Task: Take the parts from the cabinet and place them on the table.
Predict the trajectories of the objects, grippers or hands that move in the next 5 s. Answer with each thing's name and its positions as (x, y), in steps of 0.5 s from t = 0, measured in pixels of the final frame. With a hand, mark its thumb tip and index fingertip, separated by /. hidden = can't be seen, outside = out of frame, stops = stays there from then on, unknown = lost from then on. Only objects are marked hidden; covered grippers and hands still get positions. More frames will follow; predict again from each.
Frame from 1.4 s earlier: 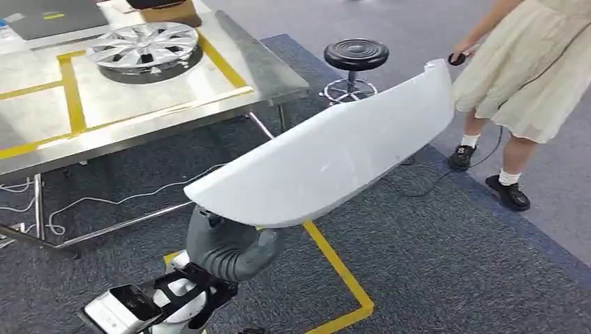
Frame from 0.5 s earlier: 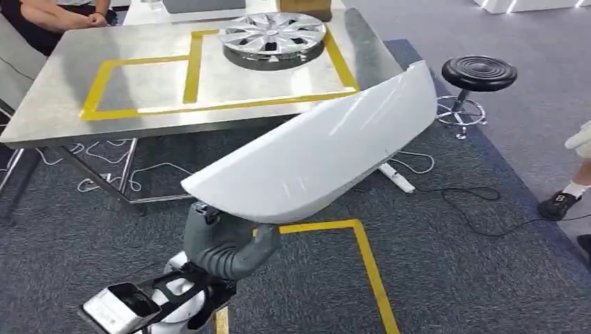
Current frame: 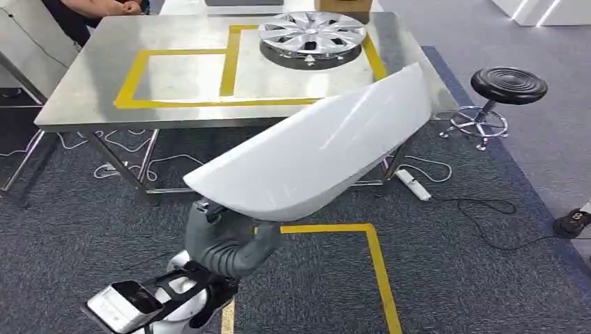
white plastic mirror cover: (317, 150) (334, 159) (350, 167) (361, 173) (348, 169) (334, 162) (338, 169) (356, 177) stops
left robot hand: (274, 221)/(249, 185) (281, 225)/(259, 187) (287, 230)/(269, 189) (290, 233)/(274, 191) (277, 230)/(261, 191) (272, 223)/(256, 183) (273, 228)/(257, 188) (281, 236)/(266, 194) stops

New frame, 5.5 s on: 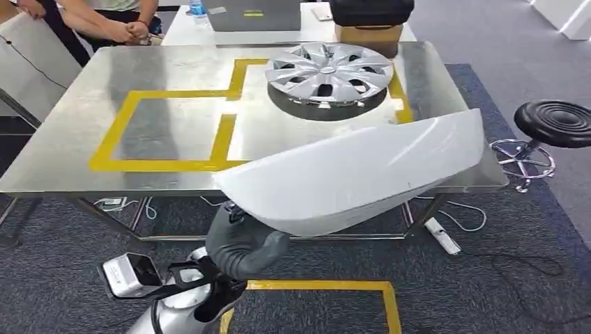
white plastic mirror cover: (355, 173) (350, 172) (356, 173) (352, 172) (347, 167) (364, 168) (380, 169) (416, 160) (429, 150) (349, 137) (275, 123)
left robot hand: (284, 233)/(268, 192) (281, 232)/(266, 191) (287, 232)/(272, 190) (284, 231)/(270, 188) (285, 226)/(271, 185) (296, 225)/(284, 182) (307, 223)/(298, 180) (357, 203)/(352, 172) (388, 183)/(387, 163) (339, 168)/(344, 150) (279, 152)/(283, 135)

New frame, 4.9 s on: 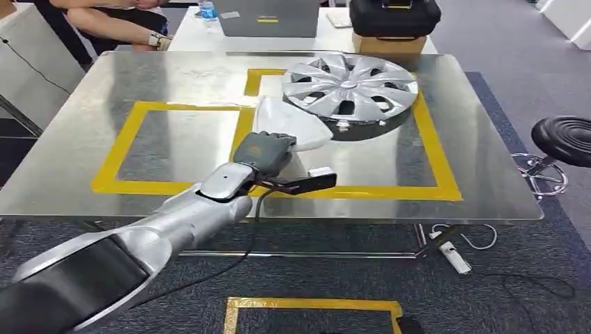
white plastic mirror cover: (288, 125) (223, 113) (203, 124) (183, 135) (168, 142) (156, 147) (164, 145) (163, 145) (166, 152) (184, 153) (181, 152)
left robot hand: (291, 155)/(295, 138) (230, 141)/(234, 124) (216, 150)/(217, 133) (201, 160)/(201, 143) (192, 167)/(192, 152) (187, 174)/(187, 160) (188, 170)/(188, 153) (199, 162)/(199, 142) (222, 137)/(222, 104) (238, 120)/(221, 59) (238, 142)/(179, 72)

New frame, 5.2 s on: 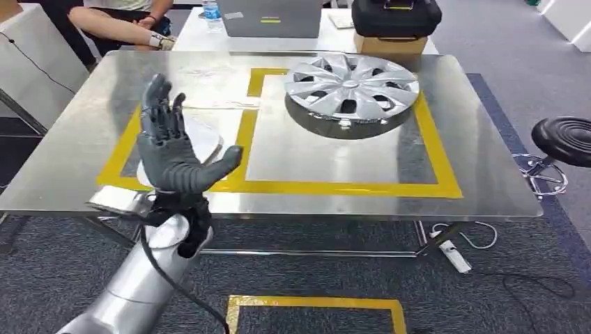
white plastic mirror cover: (180, 151) (172, 153) (185, 149) (170, 154) (187, 149) (175, 140) (199, 120) (187, 106) (206, 94) (201, 90) (214, 82)
left robot hand: (237, 150)/(162, 77) (160, 201)/(163, 134) (139, 212)/(176, 133) (115, 237)/(194, 154) (140, 244)/(213, 158) (199, 259)/(220, 158) (239, 255)/(214, 158) (242, 258)/(218, 159) (213, 260)/(216, 159) (170, 261)/(223, 164) (182, 259)/(230, 170)

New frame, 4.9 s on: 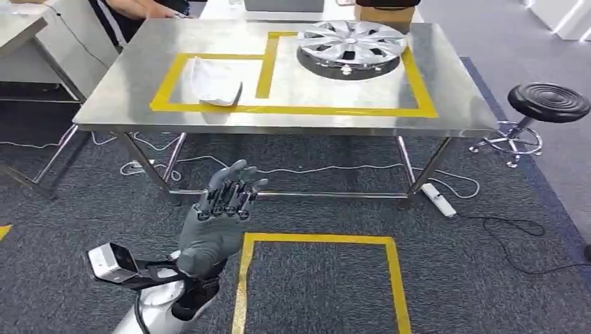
white plastic mirror cover: (215, 82) (207, 79) (204, 77) (203, 76) (218, 73) (210, 74) (222, 72) (220, 71) (219, 72) (259, 70) (313, 69)
left robot hand: (184, 263)/(229, 169) (175, 243)/(235, 175) (169, 264)/(207, 229) (164, 312)/(158, 315) outside outside outside outside outside outside outside

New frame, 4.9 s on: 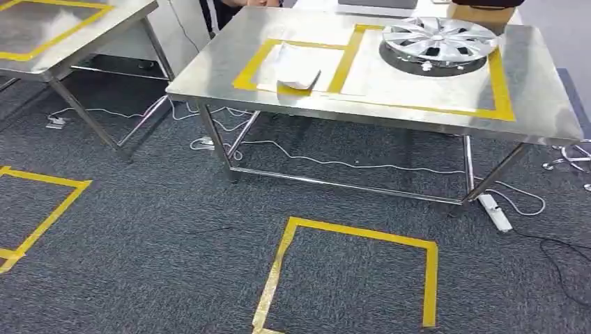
white plastic mirror cover: (298, 67) (372, 75) (426, 77) (508, 101) (573, 115) hidden hidden hidden hidden hidden hidden

